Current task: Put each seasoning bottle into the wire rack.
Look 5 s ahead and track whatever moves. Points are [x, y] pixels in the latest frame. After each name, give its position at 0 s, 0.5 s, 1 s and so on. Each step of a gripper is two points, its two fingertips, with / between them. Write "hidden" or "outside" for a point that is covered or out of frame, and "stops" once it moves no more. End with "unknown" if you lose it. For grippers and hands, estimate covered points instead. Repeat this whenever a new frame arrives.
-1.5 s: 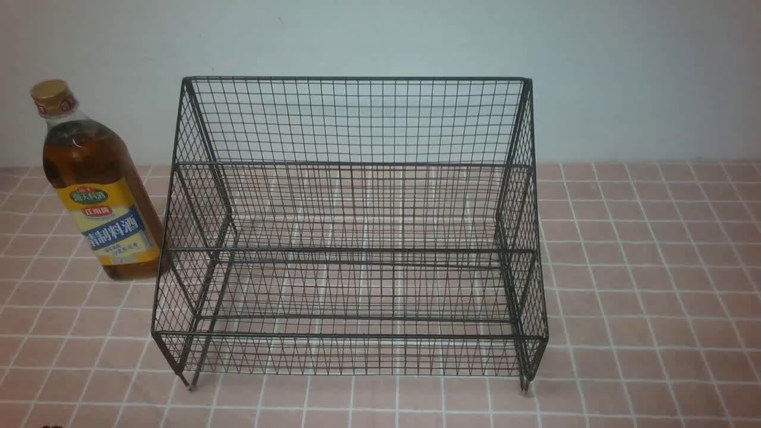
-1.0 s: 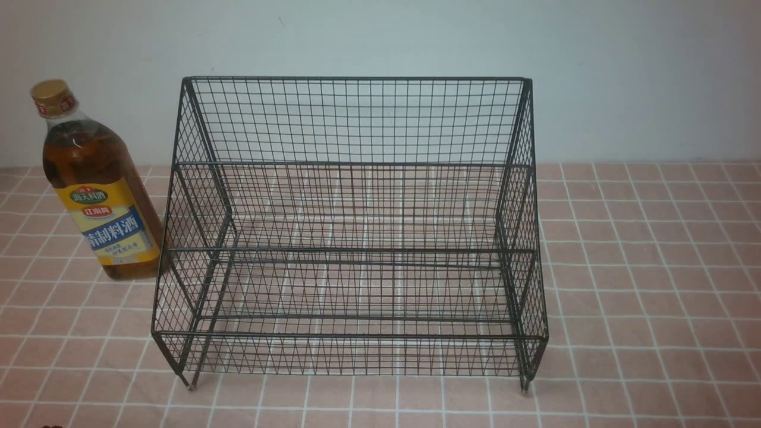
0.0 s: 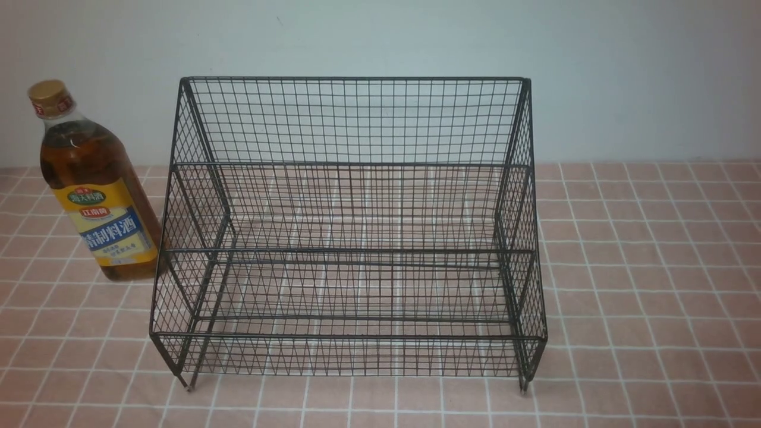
cooking wine bottle with yellow label: [102, 189] [102, 189] [102, 189] [102, 189] [102, 189] [102, 189] [103, 189] [104, 192] [51, 108] [59, 39] [168, 38]
robot's left gripper: outside outside outside outside/[55, 37] outside/[51, 61] [1, 54]/[67, 51] [36, 98]/[95, 92] [48, 103]/[88, 99] outside outside outside

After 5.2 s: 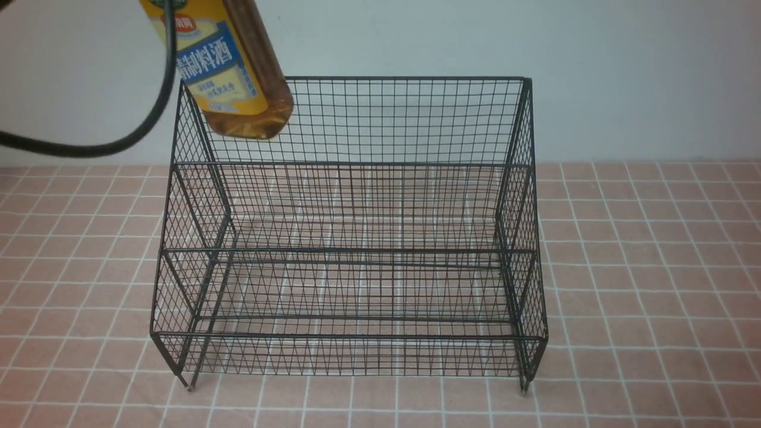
cooking wine bottle with yellow label: [215, 29] [222, 61] [228, 94] [234, 126] [239, 136] [244, 146] stops
robot's left gripper: outside outside outside [195, 7]/[228, 4] [200, 36]/[233, 37] [202, 15]/[254, 25] outside outside outside outside outside

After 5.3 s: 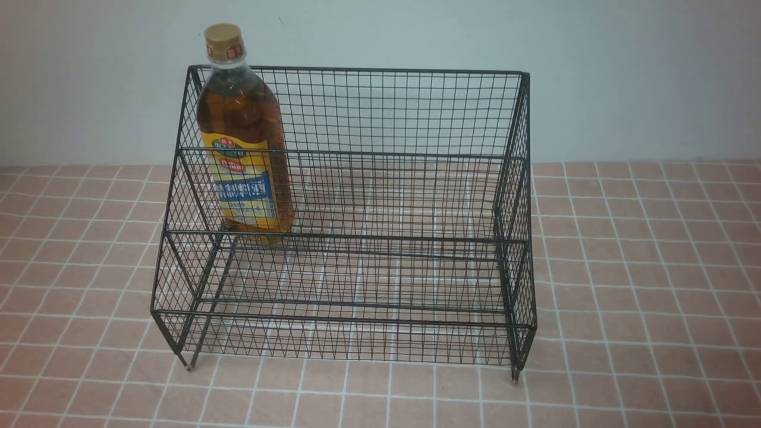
robot's left gripper: outside outside outside outside outside [19, 400]/[22, 401] outside outside outside outside outside

